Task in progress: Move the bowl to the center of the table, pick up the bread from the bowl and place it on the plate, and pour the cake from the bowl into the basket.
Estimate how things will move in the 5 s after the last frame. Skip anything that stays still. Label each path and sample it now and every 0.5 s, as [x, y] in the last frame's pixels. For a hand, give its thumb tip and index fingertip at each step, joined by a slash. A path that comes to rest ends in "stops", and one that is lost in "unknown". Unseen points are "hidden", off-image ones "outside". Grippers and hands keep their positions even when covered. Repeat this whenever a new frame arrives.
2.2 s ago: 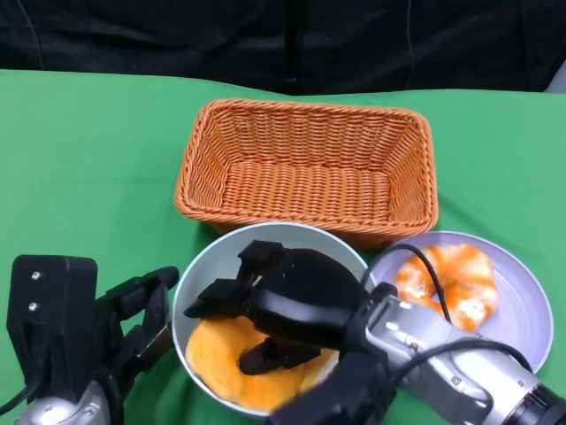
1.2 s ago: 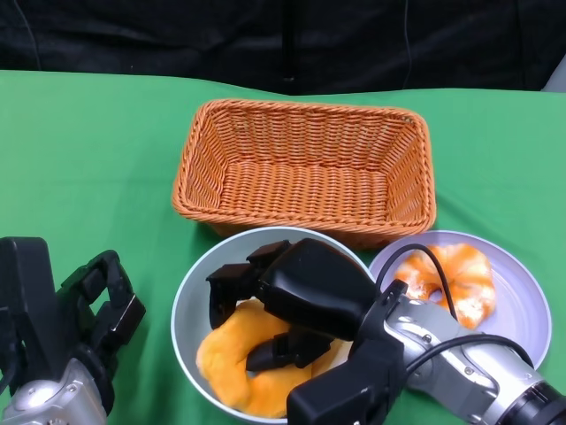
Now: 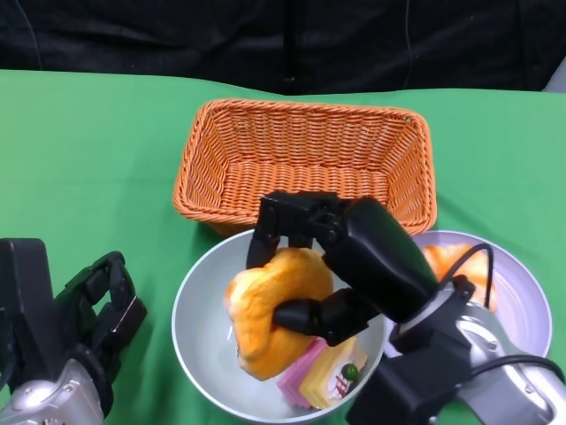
plain golden bagel: [279, 312] [348, 282] [429, 252] [476, 267] [482, 290] [451, 309] [432, 315] stops
left robot hand: [118, 267]/[118, 256] [115, 268]/[115, 257] [115, 270]/[115, 259] [113, 268]/[113, 256] [114, 266]/[115, 255] [116, 265]/[117, 255] [117, 265]/[115, 253] [138, 266]/[126, 222] [153, 304]/[165, 226] [147, 360]/[201, 276] [144, 391]/[223, 326]
right robot hand: [276, 315]/[253, 270] [347, 286]/[325, 235] [423, 257]/[409, 202] [467, 270]/[452, 218] [470, 290]/[452, 239] [459, 301]/[445, 211] [450, 306]/[442, 181] [455, 318]/[457, 187] [458, 330]/[468, 204] [454, 337]/[466, 215] [454, 336]/[467, 215]

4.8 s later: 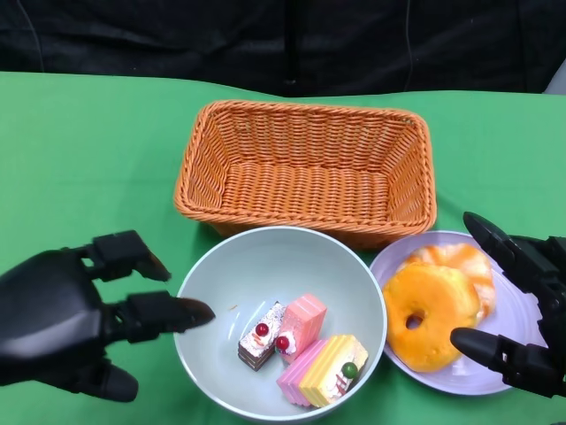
pale blue bowl: [279, 325] [279, 325] [279, 325] [285, 323] [291, 321] [295, 310] [296, 267] [297, 236] [321, 220] [336, 210] [343, 174]
chocolate cake slice: [262, 337] [262, 337] [262, 337] [265, 339] [268, 341] [271, 335] [275, 296] [277, 268] hidden hidden hidden
salmon pink cake slice: [301, 328] [301, 328] [301, 328] [307, 327] [313, 326] [317, 316] [314, 269] [312, 242] [329, 220] hidden hidden
yellow striped cake slice: [333, 371] [333, 371] [333, 371] [343, 370] [352, 369] [362, 352] [371, 281] [371, 245] [383, 210] hidden hidden
magenta striped cake slice: [302, 374] [302, 374] [302, 374] [309, 375] [316, 377] [324, 364] [334, 303] [340, 270] hidden hidden hidden
left robot hand: [134, 390]/[211, 315] [157, 392]/[241, 342] [172, 398]/[251, 360] [185, 403]/[241, 373] [197, 408]/[231, 386] [212, 404]/[228, 383] [233, 366]/[253, 324] [237, 329]/[263, 276] [269, 302]/[283, 217] [294, 285]/[299, 190] [311, 249]/[298, 154]
right robot hand: [453, 336]/[466, 215] [456, 336]/[470, 214] [455, 336]/[467, 215] [456, 332]/[469, 214] [457, 329]/[471, 213] [458, 326]/[472, 214] [463, 318]/[468, 228] [481, 289]/[463, 260] [485, 302]/[460, 292] [483, 309]/[457, 300] [482, 310]/[457, 301]

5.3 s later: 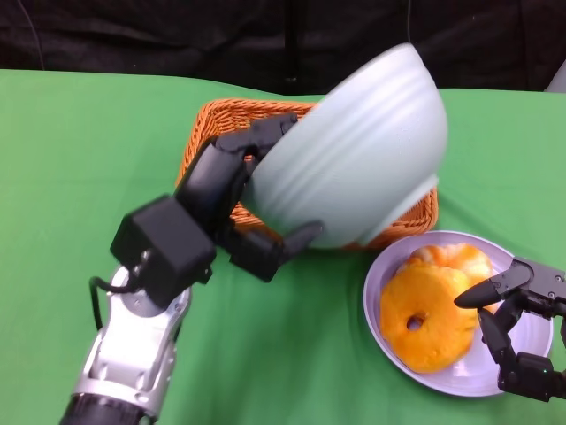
pale blue bowl: [347, 152] [354, 108] [335, 100] [298, 120] [274, 125] [280, 108] [285, 92] [323, 74] [324, 95] [305, 117] [286, 163]
left robot hand: [320, 228]/[298, 133] [335, 172]/[299, 94] [324, 138]/[277, 87] [286, 138]/[250, 111] [253, 132]/[230, 122] [248, 120]/[231, 113] [242, 109]/[232, 104] [287, 94]/[255, 76] [314, 154]/[270, 93] [302, 219]/[274, 133] [271, 282]/[271, 226]

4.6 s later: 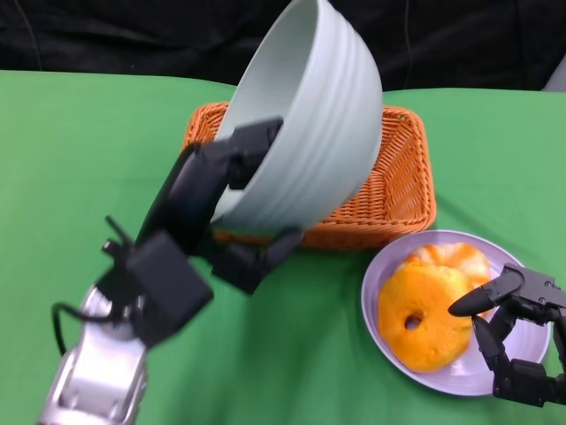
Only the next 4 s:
pale blue bowl: [301, 121] [282, 173] [269, 203] [257, 269] [250, 293] [244, 303] [239, 312] stops
left robot hand: [298, 232]/[274, 142] [265, 294]/[270, 247] [237, 327]/[259, 306] [206, 364]/[229, 351] [195, 387]/[235, 356] [190, 407]/[251, 350] [198, 416]/[269, 333] [237, 326]/[270, 314] [196, 314]/[224, 340]
right robot hand: [475, 319]/[450, 310] [474, 319]/[449, 310] [473, 319]/[448, 310] [471, 317]/[446, 308] [464, 320]/[439, 308] [456, 324]/[432, 308] [447, 328]/[423, 309] [419, 339]/[397, 328] [402, 342]/[377, 332]

